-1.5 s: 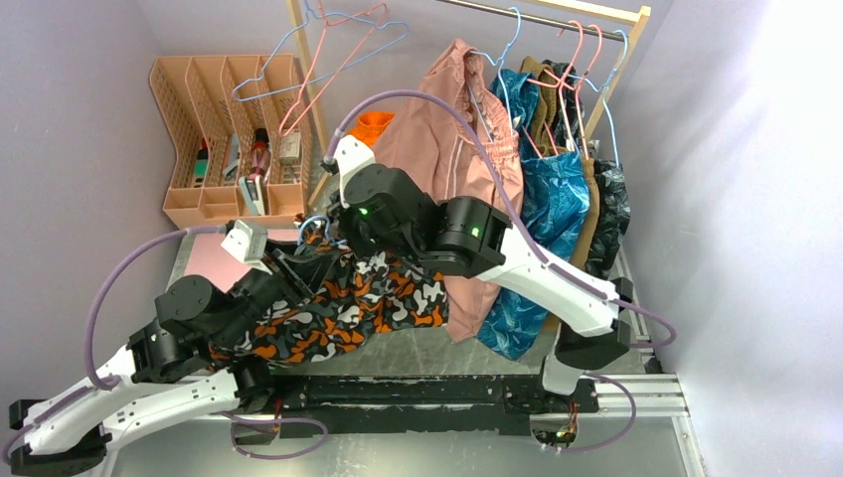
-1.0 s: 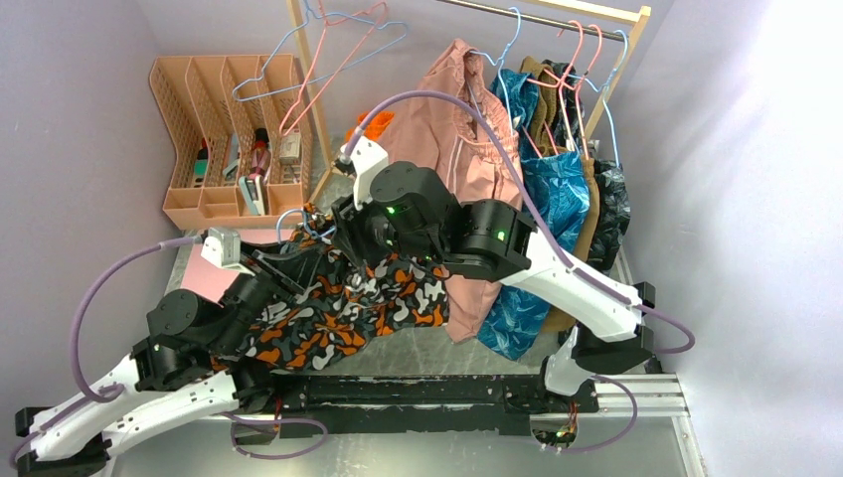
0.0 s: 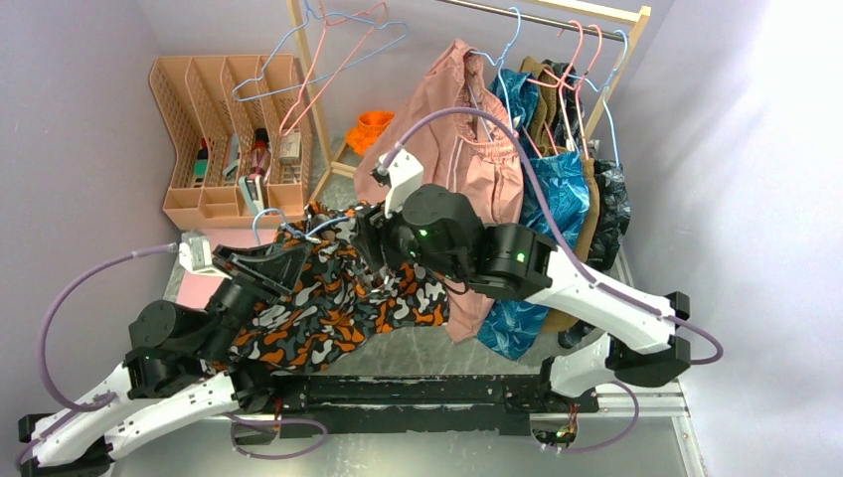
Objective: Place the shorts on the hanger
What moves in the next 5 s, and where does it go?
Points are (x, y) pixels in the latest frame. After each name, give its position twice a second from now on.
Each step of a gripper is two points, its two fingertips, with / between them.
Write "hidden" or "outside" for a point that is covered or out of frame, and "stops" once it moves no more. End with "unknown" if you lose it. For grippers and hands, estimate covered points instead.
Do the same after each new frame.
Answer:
orange camouflage shorts: (335, 293) (333, 293) (332, 293) (342, 293) (351, 293) (351, 295) (348, 294) (350, 302) (351, 311) (353, 317) (347, 309)
light blue wire hanger: (303, 252) (315, 253) (327, 255) (345, 258) (344, 256) (334, 259) (323, 262) (329, 273) (338, 286) (347, 293) (358, 284)
robot's left gripper: (301, 236)/(310, 240) (307, 233)/(319, 238) (316, 240)/(329, 249) (347, 242)/(358, 253) (342, 236)/(353, 243) (338, 241)/(346, 247) (321, 246)/(327, 252) (335, 257)/(340, 266) (346, 269)/(352, 279) (333, 271)/(339, 281) (317, 269)/(323, 278)
robot's right gripper: (353, 239)/(376, 224) (398, 200)/(398, 200) (413, 198)/(413, 198) (377, 208)/(377, 208) (350, 228)/(350, 228) (339, 240)/(356, 229) (361, 247)/(379, 224) (324, 267)/(334, 236) (319, 268)/(320, 261) (330, 262)/(330, 262) (338, 266)/(338, 266)

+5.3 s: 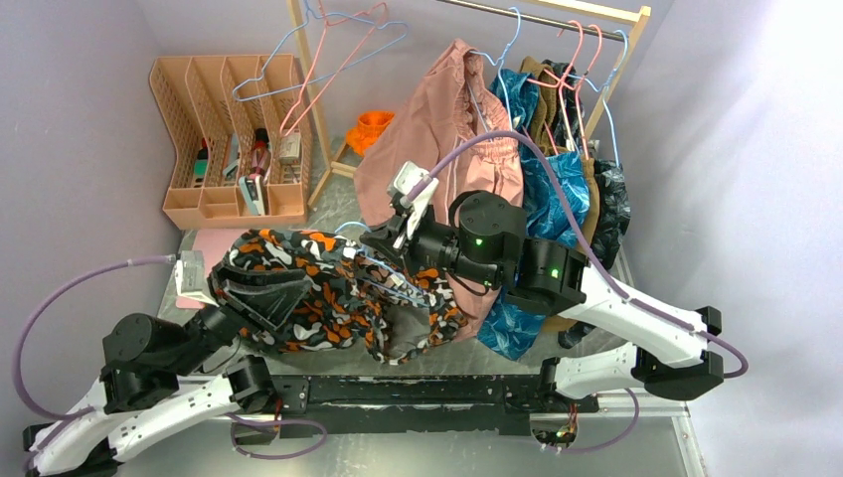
orange camouflage shorts: (342, 295) (345, 299) (358, 320) (363, 326) (358, 322) (348, 307) (349, 302) (352, 294) (356, 281) (361, 267) (359, 268)
light blue wire hanger: (373, 269) (369, 273) (382, 295) (380, 304) (358, 297) (332, 277) (332, 271) (333, 263) (339, 245) (345, 228) (337, 235)
robot's left gripper: (305, 269)/(311, 278) (289, 248)/(310, 281) (355, 269)/(365, 314) (356, 288)/(360, 312) (354, 301)/(354, 302) (328, 280)/(328, 280) (325, 277)/(326, 277) (324, 277)/(325, 278) (349, 272)/(350, 273) (341, 240)/(341, 240) (330, 241)/(330, 242)
robot's right gripper: (362, 235)/(362, 235) (360, 243)/(360, 243) (369, 267)/(369, 267) (372, 280)/(372, 280) (368, 281)/(379, 258) (405, 254)/(431, 237) (430, 250)/(447, 243) (425, 243)/(425, 243) (400, 192)/(400, 192) (348, 195)/(348, 195) (348, 240)/(358, 230)

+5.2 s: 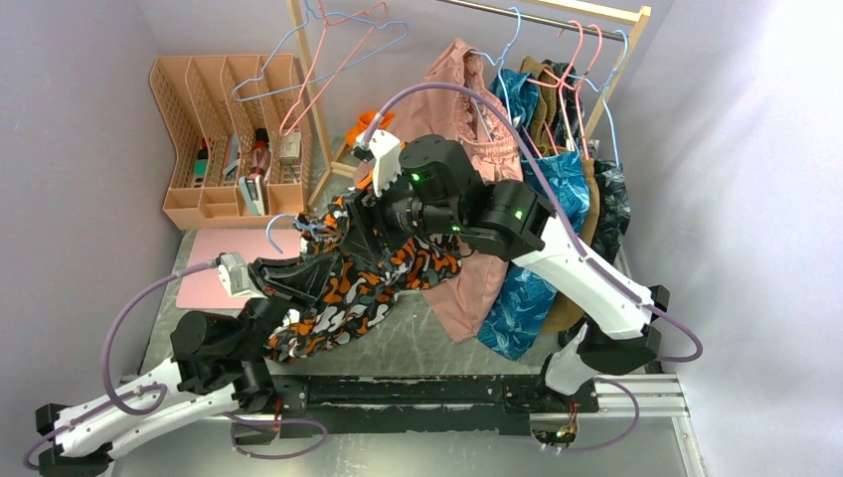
orange camouflage shorts: (358, 269) (361, 271) (363, 281) (366, 291) (369, 301) (371, 306) (371, 306) (371, 304) (376, 299) (384, 291) (382, 289)
light blue wire hanger: (332, 240) (336, 250) (341, 261) (345, 272) (350, 283) (350, 281) (355, 276) (361, 270) (376, 259) (399, 244) (398, 240)
robot's left gripper: (337, 247)/(337, 248) (344, 267)/(344, 268) (358, 286)/(358, 287) (364, 296)/(364, 296) (362, 296)/(363, 298) (340, 293)/(342, 299) (308, 285)/(311, 289) (276, 271)/(290, 290) (271, 256)/(288, 272) (298, 252)/(321, 254) (324, 254)/(353, 248)
robot's right gripper: (341, 246)/(362, 225) (369, 254)/(380, 219) (331, 276)/(332, 244) (329, 278)/(328, 266) (330, 274)/(330, 274) (331, 267)/(331, 267) (336, 258)/(336, 258) (339, 242)/(339, 242) (364, 220)/(364, 220) (390, 199)/(390, 199) (390, 195)/(390, 195)

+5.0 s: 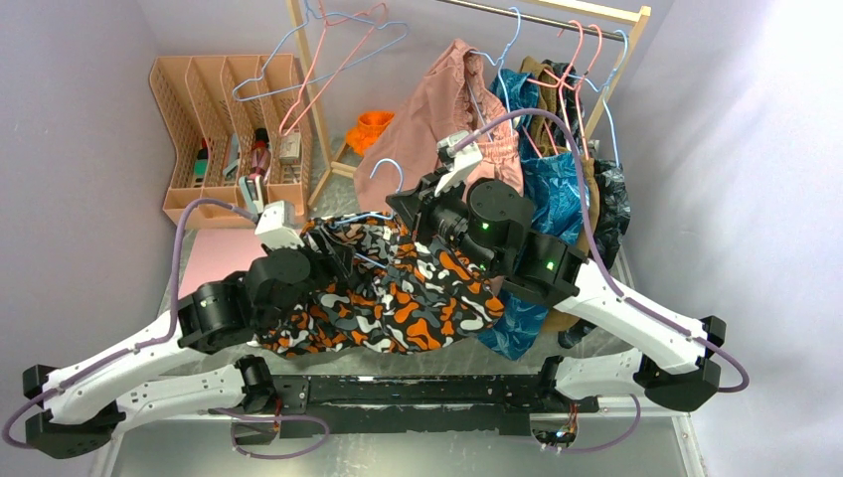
orange camouflage shorts: (382, 289) (379, 289) (374, 284) (376, 279) (387, 286) (394, 286) (400, 292) (403, 301) (397, 301) (357, 270) (352, 267)
light blue wire hanger: (398, 240) (395, 241) (391, 244) (394, 253) (408, 261) (415, 265) (419, 273) (418, 279) (407, 273) (339, 232) (330, 225)
robot's left gripper: (323, 254)/(352, 247) (322, 249)/(338, 243) (324, 238)/(324, 238) (334, 206)/(335, 206) (335, 228)/(360, 232) (300, 216)/(329, 239) (376, 231)/(389, 281) (404, 261)/(406, 285) (399, 265)/(399, 266) (328, 224)/(329, 225) (314, 205)/(315, 205)
robot's right gripper: (390, 195)/(390, 195) (385, 199)/(385, 199) (386, 200)/(386, 200) (386, 220)/(386, 220) (406, 221)/(406, 221) (418, 219)/(418, 219) (419, 245)/(419, 245) (418, 248)/(418, 248) (408, 247)/(410, 242) (428, 231)/(446, 207) (385, 223)/(409, 207)

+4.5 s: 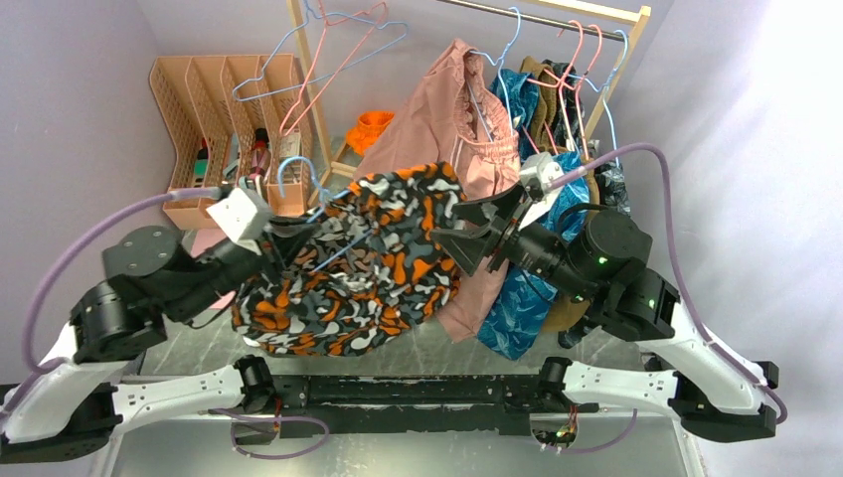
orange camouflage shorts: (353, 268) (352, 267) (350, 266) (353, 272) (353, 277) (351, 281) (347, 284) (351, 292) (361, 299) (368, 295) (371, 285)
light blue wire hanger: (331, 229) (330, 225) (331, 221) (341, 231) (344, 234) (343, 234) (344, 238) (359, 252) (376, 265) (387, 261) (397, 246)
robot's left gripper: (321, 221)/(322, 222) (317, 206)/(317, 206) (327, 213)/(328, 213) (337, 235)/(338, 235) (327, 237)/(328, 237) (330, 237)/(330, 237) (324, 236)/(324, 236) (348, 261)/(348, 262) (365, 264)/(365, 265) (320, 224)/(332, 273) (260, 221)/(285, 246)
robot's right gripper: (430, 229)/(449, 207) (382, 222)/(406, 206) (368, 204)/(384, 197) (392, 182)/(392, 182) (408, 192)/(408, 192) (392, 199)/(394, 198) (399, 210)/(417, 192) (386, 251)/(387, 216) (376, 260)/(375, 252) (374, 249)/(374, 249) (392, 236)/(392, 236)

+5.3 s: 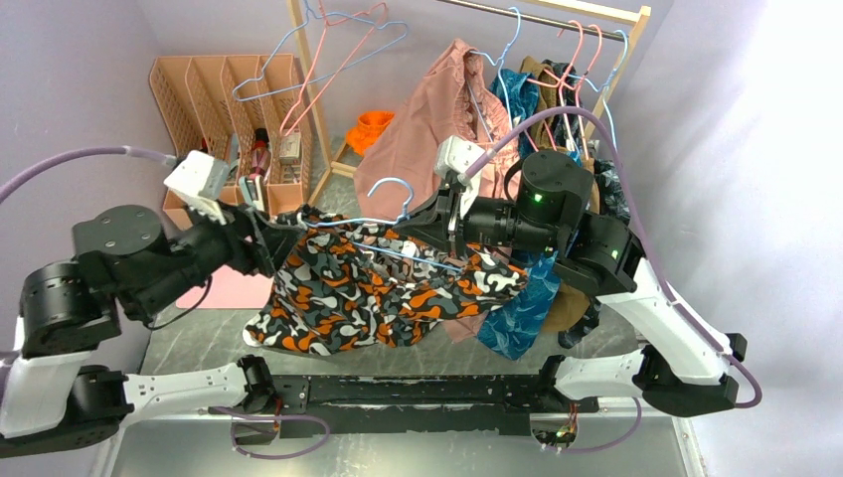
orange camouflage shorts: (371, 279) (371, 278) (371, 278) (373, 276) (379, 271) (366, 251) (355, 240) (368, 255) (381, 265) (390, 274) (402, 290)
light blue wire hanger: (395, 237) (394, 235) (393, 235) (393, 234) (395, 227) (412, 210) (419, 200) (394, 213) (385, 209) (390, 216) (398, 237)
robot's left gripper: (272, 215)/(305, 230) (283, 210)/(316, 218) (291, 204)/(315, 210) (311, 205)/(312, 206) (312, 200)/(352, 220) (147, 154)/(174, 182) (105, 130)/(139, 158) (131, 137)/(170, 165) (143, 140)/(183, 169) (229, 152)/(277, 189) (339, 201)/(363, 257)
robot's right gripper: (393, 225)/(393, 225) (392, 223)/(392, 223) (391, 223)/(391, 223) (389, 222)/(389, 222) (390, 219)/(390, 219) (402, 177)/(402, 177) (394, 169)/(394, 169) (388, 195)/(388, 195) (375, 195)/(375, 195) (381, 199)/(381, 199) (393, 226)/(393, 226)

